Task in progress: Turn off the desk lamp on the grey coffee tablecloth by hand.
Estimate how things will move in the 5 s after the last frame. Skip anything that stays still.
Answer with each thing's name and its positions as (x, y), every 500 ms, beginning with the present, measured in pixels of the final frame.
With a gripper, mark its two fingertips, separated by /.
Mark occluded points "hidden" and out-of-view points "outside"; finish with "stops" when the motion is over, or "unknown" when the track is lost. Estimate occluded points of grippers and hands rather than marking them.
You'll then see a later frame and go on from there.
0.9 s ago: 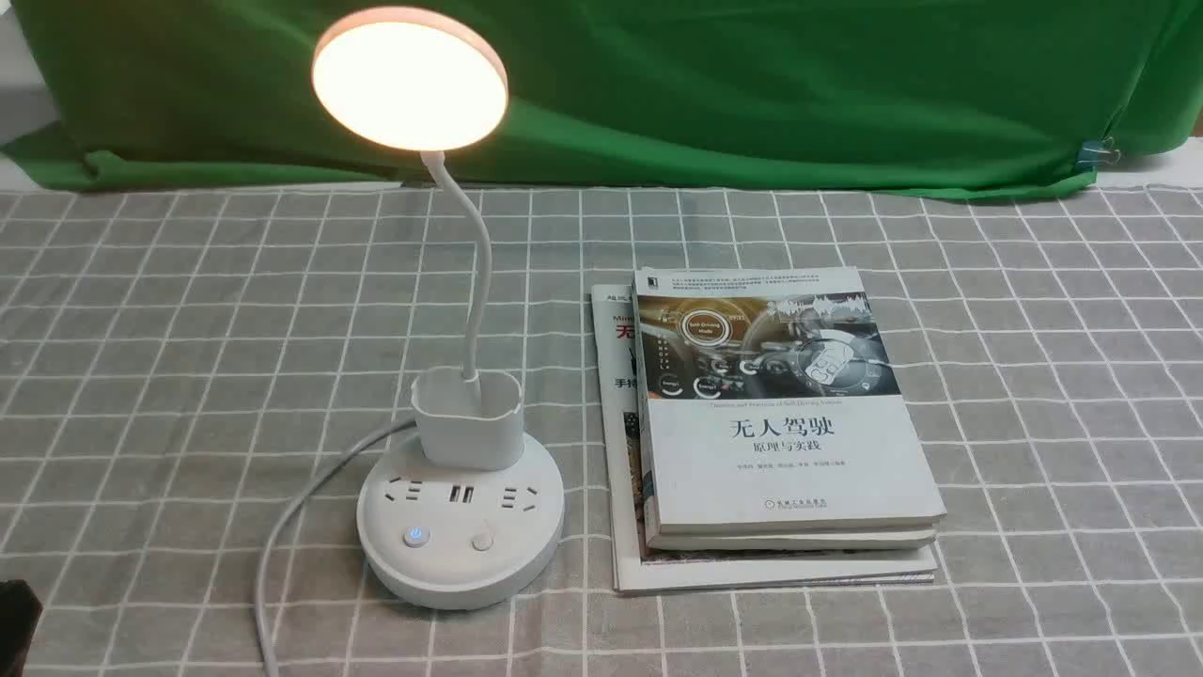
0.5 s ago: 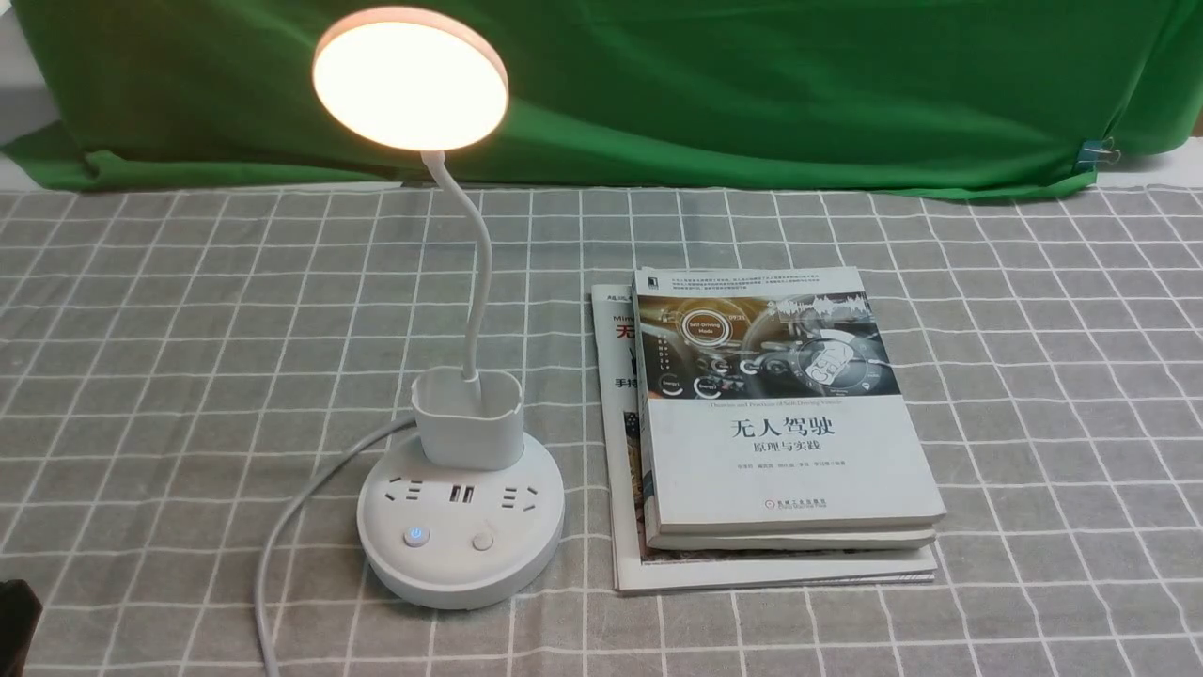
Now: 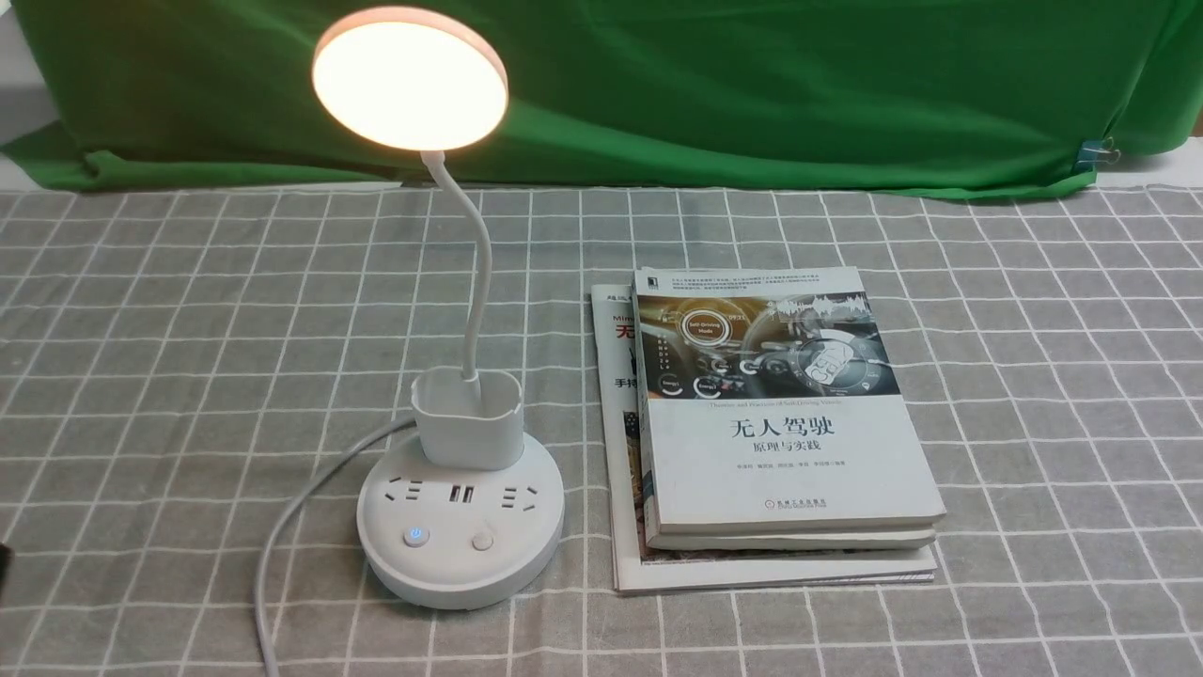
robot's left gripper: outside outside (228, 577)/(231, 576) (470, 538)/(470, 538) (490, 540)/(490, 540) (501, 551)/(501, 551) (482, 521)/(482, 521) (482, 549)/(482, 549) (482, 512)/(482, 512) (483, 543)/(484, 544) (422, 507)/(423, 507)

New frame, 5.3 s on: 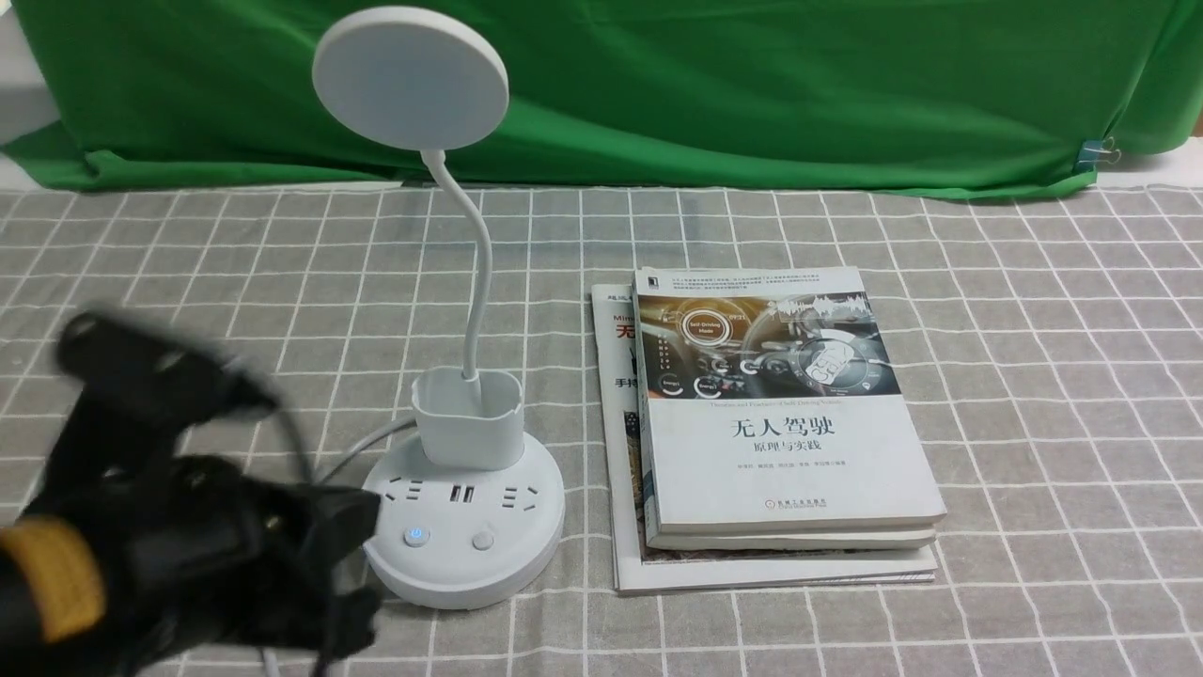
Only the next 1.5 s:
robot's left gripper: (362, 519)/(363, 519) (322, 525)/(323, 526) (108, 470)/(109, 470) (34, 614)/(36, 614)

